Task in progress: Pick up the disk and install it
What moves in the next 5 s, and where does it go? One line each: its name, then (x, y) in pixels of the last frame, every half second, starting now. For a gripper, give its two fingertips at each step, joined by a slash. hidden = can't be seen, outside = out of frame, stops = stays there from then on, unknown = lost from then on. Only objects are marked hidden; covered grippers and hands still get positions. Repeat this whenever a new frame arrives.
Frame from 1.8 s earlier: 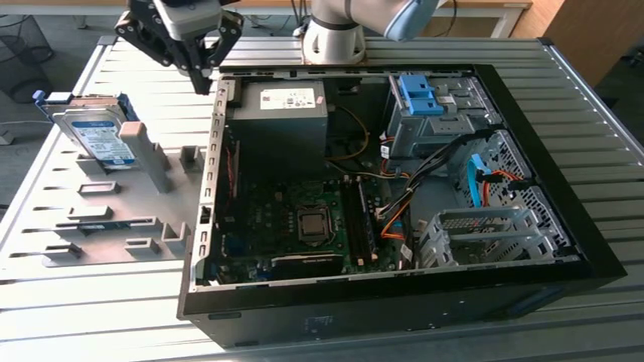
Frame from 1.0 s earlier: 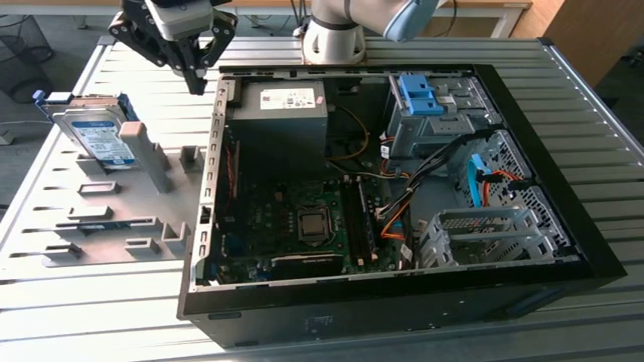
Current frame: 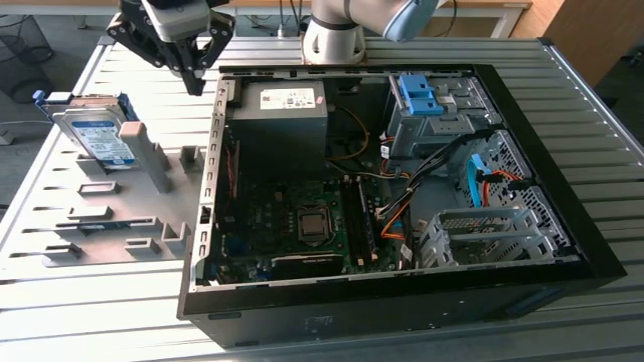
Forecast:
gripper: (205, 92)/(204, 92) (202, 91)/(202, 91) (200, 85)/(199, 85) (188, 83)/(187, 83) (174, 84)/(174, 84) (164, 84)/(164, 84) (155, 85)/(154, 85) (145, 85)/(144, 85) (133, 85)/(133, 85) (121, 86)/(121, 86) (103, 86)/(103, 86)

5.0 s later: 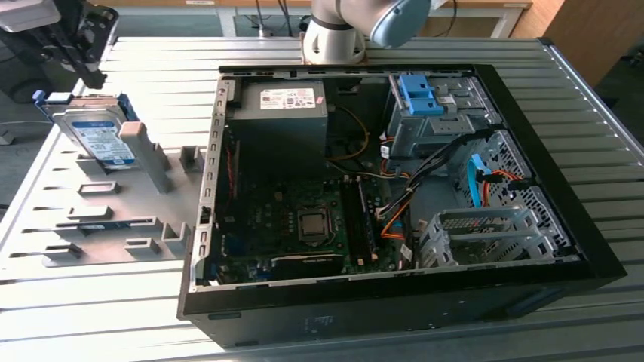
gripper: (103, 86)/(103, 86) (84, 87)/(84, 87) (78, 87)/(77, 87) (74, 86)/(74, 86) (68, 82)/(67, 82) (60, 82)/(60, 82) (53, 83)/(53, 83) stops

